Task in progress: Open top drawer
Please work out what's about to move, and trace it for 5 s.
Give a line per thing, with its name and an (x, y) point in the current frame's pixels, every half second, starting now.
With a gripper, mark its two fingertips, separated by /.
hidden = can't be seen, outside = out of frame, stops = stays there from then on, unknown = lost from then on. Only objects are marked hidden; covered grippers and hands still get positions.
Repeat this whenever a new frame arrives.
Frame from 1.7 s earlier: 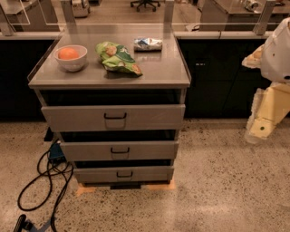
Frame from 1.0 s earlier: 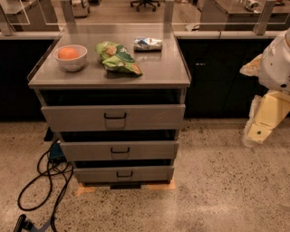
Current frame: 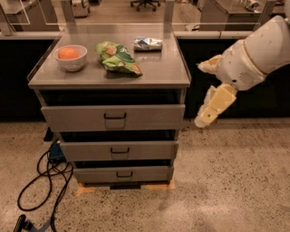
robot gripper: (198, 125)/(198, 66) (165, 115)/(169, 63) (133, 106)/(139, 61) (131, 114)/(136, 68) (126, 137)/(131, 91) (124, 148)/(130, 101) (122, 159)/(129, 112) (121, 152)/(127, 105) (122, 145)/(129, 98) (122, 139)/(135, 91) (123, 132)/(141, 84)

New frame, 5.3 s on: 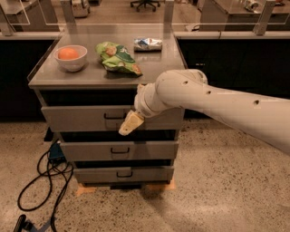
robot gripper: (121, 134)/(140, 85) (125, 140)/(141, 94) (130, 144)/(146, 101) (133, 140)/(148, 98) (139, 132)/(155, 91) (138, 134)/(152, 92) (132, 139)/(145, 98) (132, 138)/(145, 98) (133, 133)/(144, 99) (134, 128)/(143, 102) (135, 123)/(142, 106)

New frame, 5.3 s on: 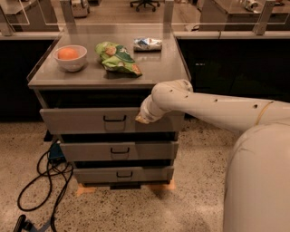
gray top drawer: (113, 119) (113, 121) (113, 122) (112, 125) (112, 126) (112, 126) (112, 127) (112, 127) stops
robot gripper: (136, 120)/(141, 108) (136, 121)/(140, 109) (136, 122)/(140, 109) (136, 125)/(139, 114) (136, 126)/(139, 115) (137, 127)/(139, 116) (137, 129)/(139, 118) (137, 129)/(139, 118) (137, 130)/(139, 118) (138, 132)/(139, 120) (138, 134)/(140, 122)

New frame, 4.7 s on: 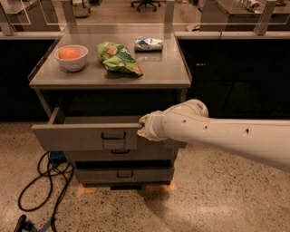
robot gripper: (138, 133)/(140, 121) (138, 134)/(140, 122) (138, 135)/(140, 123) (139, 136)/(140, 124) (139, 136)/(140, 124) (140, 136)/(141, 125) (140, 136)/(142, 126) (141, 141)/(142, 131) (145, 148)/(145, 140) (149, 156)/(149, 150) (150, 159)/(150, 154)

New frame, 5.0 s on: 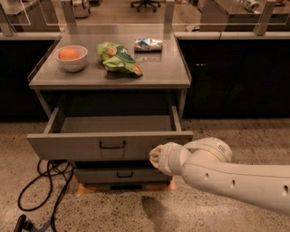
robot gripper: (150, 159)/(150, 154) (149, 165)/(152, 147) (147, 185)/(160, 130) (144, 175)/(155, 121) (136, 158)/(147, 107) (140, 150)/(151, 104) (141, 147)/(152, 102) (138, 148)/(150, 100) (142, 153)/(150, 105) (142, 151)/(152, 103) (142, 149)/(156, 103)

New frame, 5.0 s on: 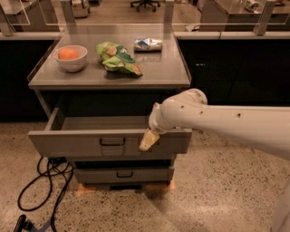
robot gripper: (142, 149)/(156, 103) (140, 152)/(153, 109) (140, 150)/(150, 113) (140, 145)/(147, 121) (140, 145)/(145, 126) (141, 146)/(145, 128) (141, 147)/(145, 130) (141, 147)/(145, 130) (141, 148)/(145, 130) (142, 149)/(145, 132) (142, 150)/(146, 133)

